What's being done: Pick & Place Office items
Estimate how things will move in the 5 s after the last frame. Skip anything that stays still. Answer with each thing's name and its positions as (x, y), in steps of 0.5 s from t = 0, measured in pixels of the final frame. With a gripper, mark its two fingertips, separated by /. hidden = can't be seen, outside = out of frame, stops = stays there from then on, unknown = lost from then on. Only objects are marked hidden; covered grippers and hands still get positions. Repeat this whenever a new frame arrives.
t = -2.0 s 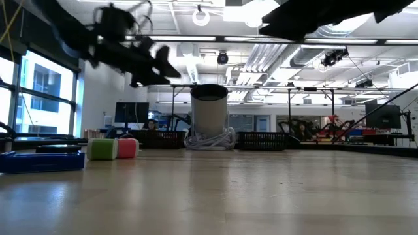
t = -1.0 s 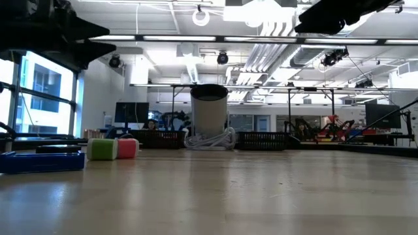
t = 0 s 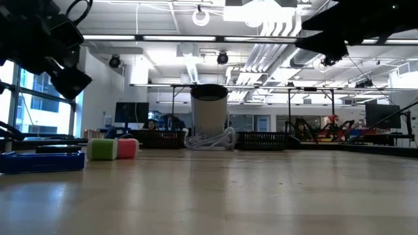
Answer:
flat black rectangular device: (59, 150) (59, 150) (59, 150) (59, 150) (59, 150) (59, 150) (59, 150) (59, 150) (59, 150) (61, 150) (71, 145)
robot's left gripper: (87, 82)/(65, 57) (84, 120)/(66, 110) (77, 135)/(57, 133) (73, 137)/(58, 135) (83, 132)/(88, 127) (64, 120)/(87, 115) (45, 133)/(75, 132) (48, 136)/(79, 136) (39, 145)/(70, 148) (46, 153)/(75, 156) (57, 154)/(71, 155)
robot's right gripper: (301, 29)/(295, 45) (287, 34)/(283, 51) (285, 37)/(283, 54) (284, 47)/(281, 61) (285, 54)/(280, 67) (296, 71)/(286, 78) (297, 74)/(286, 81) (299, 72)/(286, 80) stops

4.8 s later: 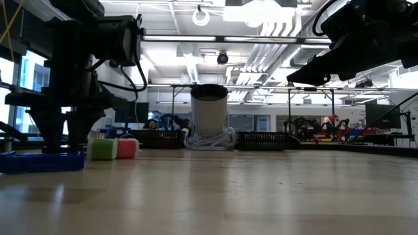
flat black rectangular device: (63, 151) (82, 137) (108, 72) (118, 15) hidden (91, 1) (99, 8) (128, 33) (153, 45) (173, 45) (188, 45)
robot's left gripper: (53, 154)/(69, 156) (77, 137)/(89, 138) (109, 76)/(116, 70) (126, 20)/(126, 11) outside outside (104, 9)/(94, 0) (132, 33)/(126, 26) (159, 52)/(158, 48) (178, 54)/(179, 58) (187, 48)/(187, 54)
robot's right gripper: (300, 72)/(287, 80) (300, 71)/(287, 80) (295, 45)/(282, 58) outside/(285, 11) outside/(269, 5) outside/(265, 12) (260, 26)/(255, 43) (245, 32)/(242, 48) (244, 29)/(241, 49) (239, 30)/(238, 52) (216, 34)/(218, 55)

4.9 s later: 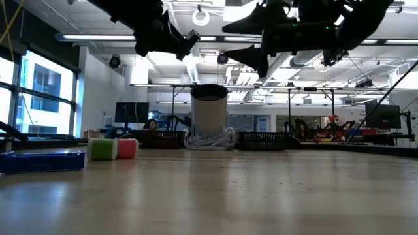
flat black rectangular device: (188, 45) (190, 47) (192, 49) (194, 50) (195, 49) (197, 44) (196, 43) (196, 42) (195, 41) (199, 44) (204, 48)
robot's left gripper: (188, 46)/(189, 52) (184, 50)/(185, 57) (190, 50)/(191, 57) (194, 51)/(195, 58) (196, 49)/(197, 56) (199, 42)/(200, 49) (199, 42)/(200, 48) (204, 34)/(206, 41) (180, 10)/(184, 16) (161, 14)/(162, 5) (173, 28)/(170, 11)
robot's right gripper: (222, 32)/(223, 54) (201, 24)/(204, 48) (200, 29)/(203, 51) (200, 29)/(204, 51) (200, 33)/(203, 48) (201, 37)/(203, 44) (202, 41)/(203, 44) (202, 40)/(202, 43) (203, 46)/(204, 49) (207, 42)/(207, 44) (210, 49)/(211, 48)

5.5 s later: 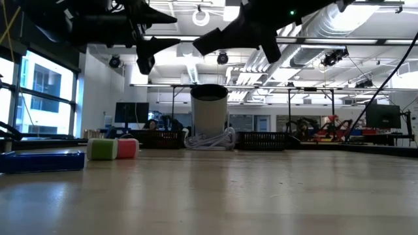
flat black rectangular device: (208, 42) (217, 62) (233, 82) (254, 102) (263, 111) (266, 116) (272, 123) (274, 133) (273, 137) hidden hidden
robot's left gripper: (180, 40)/(177, 21) (178, 39)/(175, 19) (176, 38)/(171, 17) (175, 22)/(166, 1) (166, 19)/(156, 3) (164, 20)/(153, 3) (163, 19)/(152, 1) (161, 16)/outside (161, 16)/outside stops
robot's right gripper: (217, 45)/(217, 42) (220, 58)/(220, 55) (237, 84)/(236, 81) (257, 101)/(256, 99) (265, 115)/(264, 113) (268, 117)/(268, 115) (274, 124)/(274, 122) (276, 132)/(275, 130) (277, 135)/(275, 131) (277, 137)/(275, 130) (274, 120)/(274, 109)

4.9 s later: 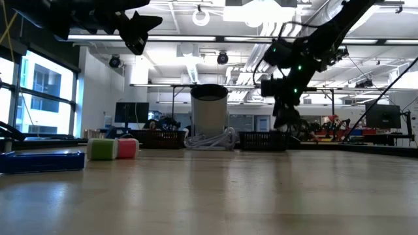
green USB wall charger: (103, 149) (103, 149) (103, 149) (103, 149) (103, 149) (103, 149) (104, 149) (106, 149) (108, 149) (110, 140) (123, 87)
robot's left gripper: (161, 20)/(149, 2) (160, 25)/(148, 8) (146, 35)/(139, 23) (121, 64)/(116, 56) (111, 95)/(107, 87) (99, 125)/(93, 118) (96, 142)/(90, 138) (101, 140)/(96, 135) (106, 160)/(103, 158) (104, 157)/(101, 156) (126, 88)/(121, 81)
robot's right gripper: (276, 127)/(275, 116) (263, 104)/(265, 96) (253, 59)/(251, 59) (267, 63)/(261, 66) (264, 73)/(260, 75) (261, 63)/(257, 67) (260, 61)/(256, 66) (260, 61)/(256, 66) (261, 62)/(256, 67) (262, 64)/(257, 68) (257, 56)/(254, 62)

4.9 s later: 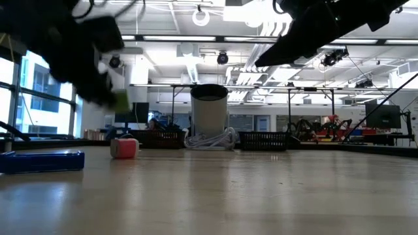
green USB wall charger: (118, 101) (142, 32) (168, 34) (186, 33) (190, 30) (196, 28) (203, 33) (205, 32) (205, 31) (204, 30) (204, 15)
robot's left gripper: (119, 111)/(115, 105) (145, 40)/(143, 36) (176, 42)/(177, 47) (188, 35)/(189, 40) (190, 32)/(190, 37) (197, 31)/(198, 37) (205, 32)/(206, 38) (206, 30)/(207, 35) (206, 27)/(208, 34) (197, 8)/(202, 14) outside
robot's right gripper: (260, 60)/(256, 65) (246, 13)/(242, 30) (226, 25)/(226, 45) (210, 18)/(211, 40) (203, 17)/(204, 39) (201, 17)/(202, 39) (201, 17)/(202, 39) (201, 24)/(202, 34) (202, 22)/(202, 32) (202, 19)/(201, 28) (202, 9)/(201, 19)

